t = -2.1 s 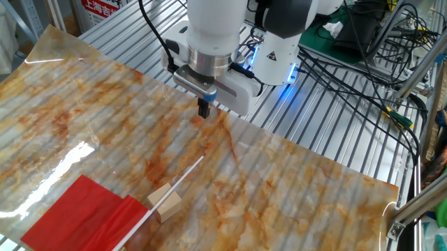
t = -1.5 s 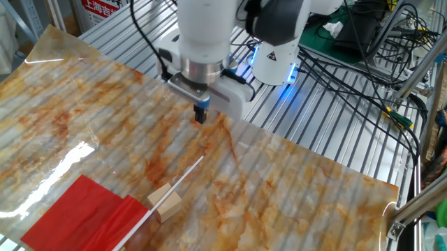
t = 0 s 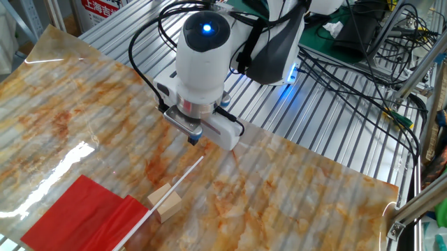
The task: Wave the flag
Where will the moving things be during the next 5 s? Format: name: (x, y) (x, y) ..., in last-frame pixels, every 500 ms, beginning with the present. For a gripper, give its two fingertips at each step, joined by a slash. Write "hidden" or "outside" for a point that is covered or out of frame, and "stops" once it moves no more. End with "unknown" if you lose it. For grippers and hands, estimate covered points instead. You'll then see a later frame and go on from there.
gripper: (192, 142)/(192, 142) (191, 147)/(191, 147) (191, 148)/(191, 148) (190, 150)/(190, 150) (188, 156)/(188, 156) (187, 159)/(187, 159) (182, 172)/(182, 172) (181, 176)/(181, 176) stops

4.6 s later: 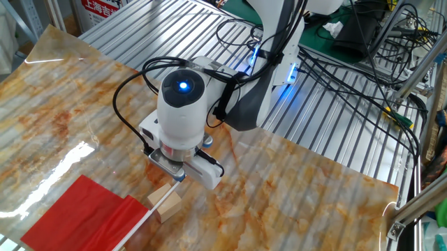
gripper: (179, 178)/(179, 178) (179, 178)/(179, 178) (179, 178)/(179, 178) (179, 178)/(179, 178) (179, 178)/(179, 178) (168, 172)/(194, 189) stops

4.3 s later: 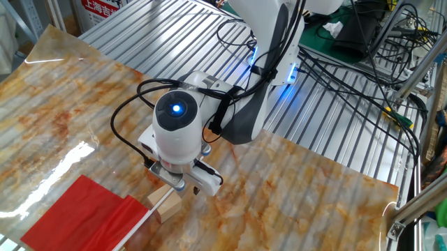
red flag on white pole: (92, 220) (92, 220) (92, 220) (92, 221) (94, 222) (94, 222) (92, 221) (89, 219) (83, 214) (78, 209) (76, 199)
gripper: (169, 174)/(195, 191) (169, 174)/(195, 191) (169, 174)/(195, 191) (169, 174)/(195, 191) (169, 174)/(195, 191) (169, 174)/(195, 191) (182, 182)/(182, 183) (178, 178)/(178, 178) (173, 166)/(173, 166) (168, 150)/(168, 150) (166, 133)/(166, 133)

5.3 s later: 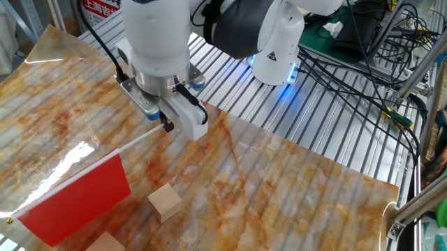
red flag on white pole: (78, 194) (75, 187) (66, 177) (62, 170) (60, 170) (69, 178) (82, 187) (106, 192) (129, 198) (128, 200) (112, 201)
gripper: (166, 128)/(167, 128) (163, 116)/(163, 117) (160, 109)/(160, 109) (158, 104)/(158, 105) (158, 104)/(159, 104) (169, 111)/(169, 111) (172, 113)/(172, 113) (192, 126)/(192, 126) (221, 140)/(222, 141) (214, 137)/(214, 137) (202, 132)/(202, 133)

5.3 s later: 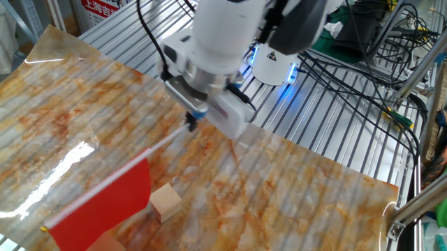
red flag on white pole: (105, 202) (86, 199) (80, 198) (75, 196) (72, 194) (79, 190) (86, 187) (92, 184) (108, 186) (118, 189) (103, 195)
gripper: (196, 131)/(197, 131) (175, 122)/(176, 123) (158, 114)/(159, 115) (156, 113)/(157, 114) (159, 115)/(160, 115) (165, 117)/(166, 118) (169, 118)/(169, 119) (193, 126)/(193, 126) (215, 133)/(215, 134) (211, 130)/(212, 130) (189, 119)/(190, 119)

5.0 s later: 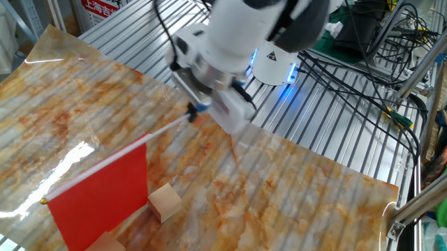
red flag on white pole: (103, 195) (89, 190) (74, 181) (93, 183) (113, 185) (139, 188) (158, 188) (148, 187) (136, 187) (114, 188) (98, 189)
gripper: (192, 120)/(192, 120) (169, 107)/(169, 108) (150, 98)/(151, 98) (165, 103)/(166, 104) (187, 112)/(187, 112) (217, 119)/(218, 119) (240, 122)/(241, 122) (224, 124)/(225, 124) (201, 119)/(201, 119) (180, 113)/(181, 113) (155, 103)/(156, 104)

